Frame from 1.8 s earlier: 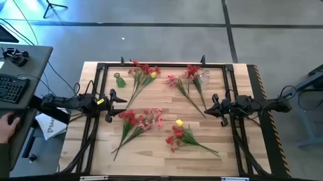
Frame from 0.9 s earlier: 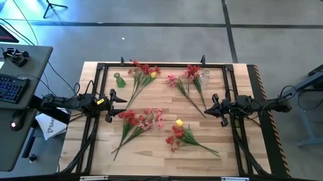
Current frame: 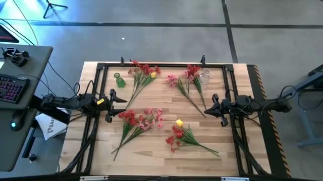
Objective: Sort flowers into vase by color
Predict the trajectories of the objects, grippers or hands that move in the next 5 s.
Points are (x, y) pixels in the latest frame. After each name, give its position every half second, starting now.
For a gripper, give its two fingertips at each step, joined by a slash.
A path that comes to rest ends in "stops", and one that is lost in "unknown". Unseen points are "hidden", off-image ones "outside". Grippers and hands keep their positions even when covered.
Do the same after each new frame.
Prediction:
pink flower sprig: (183, 88) (183, 88) (183, 88) (183, 88) (183, 88) (179, 85) (172, 80) (179, 95) (175, 100) (172, 101) (173, 96)
robot's left gripper: (127, 102)/(126, 110) (127, 102)/(126, 110) (127, 102)/(126, 110) (127, 102)/(126, 109) (126, 102)/(125, 108) (127, 99)/(127, 105) (131, 102)/(131, 107) (152, 103)/(152, 110) (168, 101)/(168, 108) (169, 106)/(169, 107) (163, 97)/(163, 97)
robot's right gripper: (204, 112)/(204, 112) (205, 107)/(205, 107) (203, 93)/(203, 93) (192, 100)/(196, 96) (188, 101)/(190, 98) (181, 100)/(181, 100) (172, 95)/(172, 95) (169, 102)/(169, 102) (165, 104)/(165, 104) (165, 106)/(165, 106) (163, 102)/(163, 96)

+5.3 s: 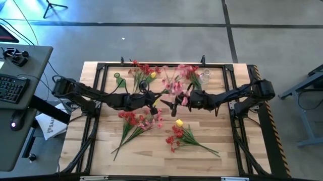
pink flower sprig: (174, 86) (172, 90) (176, 87) (195, 71) (224, 48) (221, 51) (215, 53) (204, 53) (199, 57) stops
robot's left gripper: (161, 94)/(161, 94) (160, 94)/(160, 94) (159, 96)/(160, 98) (152, 95)/(154, 100) (155, 94)/(156, 99) (155, 94)/(156, 99) (155, 97)/(157, 102) (151, 98)/(152, 103) (136, 107)/(137, 111) (110, 127)/(113, 130) (120, 130)/(126, 133)
robot's right gripper: (160, 99)/(162, 92) (161, 94)/(161, 93) (162, 92)/(162, 92) (188, 71)/(188, 71) (212, 60)/(212, 60) (209, 61)/(210, 60) (216, 63)/(224, 60) (210, 79)/(215, 74) (188, 110)/(187, 102) (181, 105)/(183, 98) (176, 108)/(177, 100)

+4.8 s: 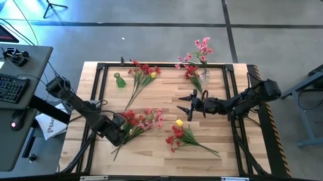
red flower bunch: (126, 127) (127, 127) (127, 127) (132, 114) (122, 82) (100, 59) (99, 55) (104, 56) (108, 61) (111, 65) (111, 63)
robot's left gripper: (119, 131)/(123, 134) (122, 130)/(127, 135) (121, 132)/(124, 135) (128, 123)/(128, 123) (127, 84)/(127, 84) (103, 62)/(103, 62) (106, 61)/(106, 61) (110, 61)/(110, 61) (111, 64)/(113, 65) (109, 71)/(113, 72) (101, 61)/(106, 62)
robot's right gripper: (177, 106)/(178, 99) (176, 108)/(177, 101) (176, 108)/(177, 101) (182, 109)/(183, 102) (184, 107)/(186, 100) stops

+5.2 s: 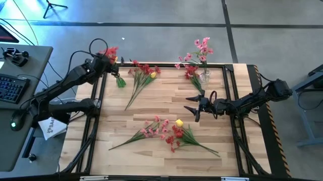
red flower bunch: (185, 140) (185, 140) (185, 140) (185, 140) (185, 140) (185, 140) (185, 138) (182, 130) (171, 111) (164, 106) (164, 109)
robot's left gripper: (104, 62)/(109, 64) (101, 66)/(105, 68) (117, 99)/(120, 102) (124, 122)/(126, 125) (138, 109)/(140, 113) (143, 111)/(144, 115) stops
robot's right gripper: (184, 106)/(186, 99) (184, 106)/(186, 99) (184, 107)/(185, 100) (184, 119)/(184, 112) (191, 130)/(193, 124) (204, 144)/(207, 140) (198, 145)/(199, 143) (200, 142)/(200, 142) (178, 117)/(178, 117) (174, 117)/(176, 114) (198, 132)/(201, 126)

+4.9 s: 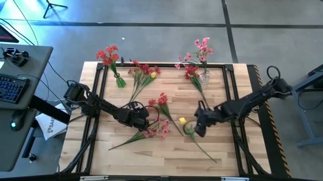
yellow tulip: (193, 137) (193, 137) (192, 135) (184, 126) (198, 107) (209, 88) (219, 69) (222, 61) (223, 56) (215, 52) (211, 57)
robot's left gripper: (143, 111)/(144, 115) (143, 111)/(145, 115) (144, 111)/(145, 115) (144, 111)/(145, 115) (148, 112)/(150, 116) (155, 106)/(156, 110) (162, 87)/(164, 90) (160, 90)/(162, 93) (151, 94)/(153, 98) (146, 92)/(149, 95) (145, 90)/(147, 93)
robot's right gripper: (195, 128)/(198, 123) (195, 142)/(197, 136) (193, 138)/(194, 136) (187, 128)/(187, 127) (192, 111)/(192, 111) (192, 97)/(192, 97) (219, 66)/(219, 66) (211, 65)/(212, 65) (214, 58)/(214, 58) (209, 57)/(210, 57) (208, 61)/(208, 61)

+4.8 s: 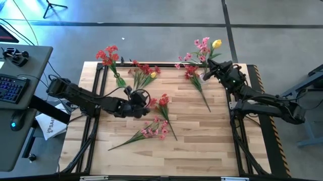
pink flower sprig: (146, 132) (146, 132) (146, 132) (146, 132) (146, 132) (146, 132) (146, 132) (147, 133) (155, 120) (164, 104) (168, 90)
yellow tulip: (211, 54) (211, 61) (211, 69) (210, 74) (207, 74) stops
robot's left gripper: (145, 91)/(148, 95) (145, 90)/(148, 93) (146, 93)/(148, 95) (144, 105)/(145, 108) (136, 119)/(136, 122) (124, 139)/(125, 142) (127, 139)/(127, 142) (125, 141)/(126, 143) (137, 128)/(137, 128) (158, 110)/(158, 110) (163, 102)/(163, 102)
robot's right gripper: (208, 60)/(208, 60) (209, 63)/(211, 62) (210, 68)/(217, 65) (207, 77)/(212, 73) (200, 94)/(201, 86) (198, 110)/(196, 103) (198, 114)/(197, 107) (198, 111)/(197, 104) (195, 107)/(196, 100) (189, 110)/(189, 103) (169, 107)/(171, 100)

